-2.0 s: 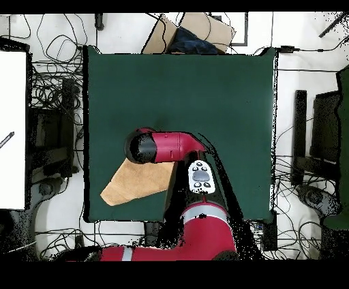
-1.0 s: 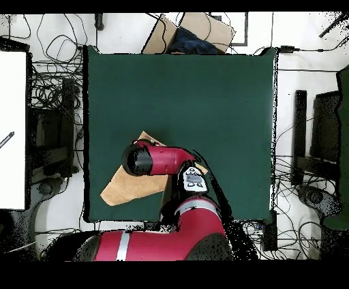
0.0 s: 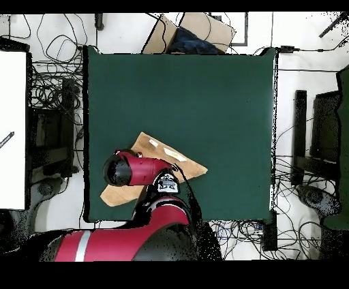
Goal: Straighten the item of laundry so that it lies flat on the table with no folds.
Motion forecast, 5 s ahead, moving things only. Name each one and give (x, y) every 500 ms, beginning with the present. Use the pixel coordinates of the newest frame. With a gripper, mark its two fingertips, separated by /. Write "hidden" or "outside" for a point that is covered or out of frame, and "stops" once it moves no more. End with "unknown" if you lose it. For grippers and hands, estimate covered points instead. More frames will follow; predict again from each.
tan towel with white labels: (148, 170) (148, 170) (148, 170) (148, 170) (148, 168) (147, 166) (143, 162) (138, 150) (134, 134) (131, 137) (131, 137)
gripper: (128, 152)/(137, 153) (128, 151)/(138, 153) (128, 151)/(138, 152) (131, 150)/(139, 151) (136, 150)/(136, 150) (135, 150)/(135, 150) (127, 148)/(127, 148) (117, 127)/(117, 127) (104, 113)/(110, 114) (96, 105)/(108, 108) (100, 101)/(112, 103)

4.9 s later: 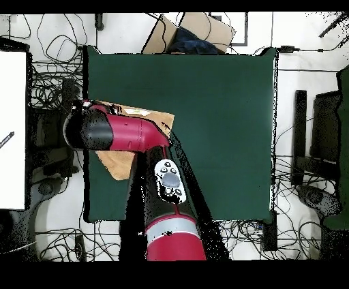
gripper: (95, 102)/(108, 105) (116, 106)/(129, 108) (143, 115)/(155, 116) (169, 115)/(180, 117) (184, 121)/(195, 124) (179, 121)/(189, 122) (176, 120)/(187, 121) (174, 126)/(184, 128) (173, 129)/(183, 130) (170, 128)/(180, 129) (169, 128)/(179, 129)

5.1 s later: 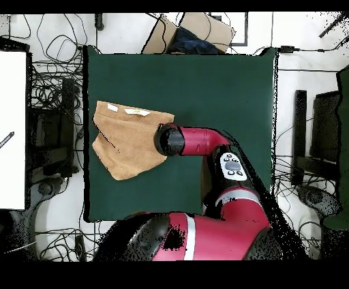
gripper: (168, 129)/(178, 130) (167, 132)/(177, 133) (167, 132)/(177, 133) (170, 132)/(172, 132) (172, 132)/(172, 132) (173, 132)/(173, 132) (185, 127)/(185, 127) (194, 113)/(194, 113) (183, 108)/(194, 108) (177, 110)/(188, 109) (173, 113)/(183, 113)

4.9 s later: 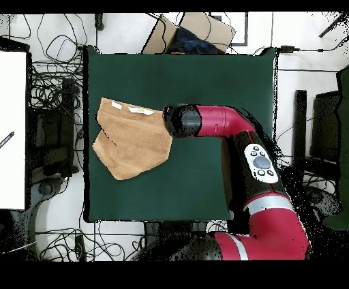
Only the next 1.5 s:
gripper: (173, 113)/(184, 112) (170, 116)/(180, 116) (167, 121)/(177, 121) (166, 122)/(175, 122)

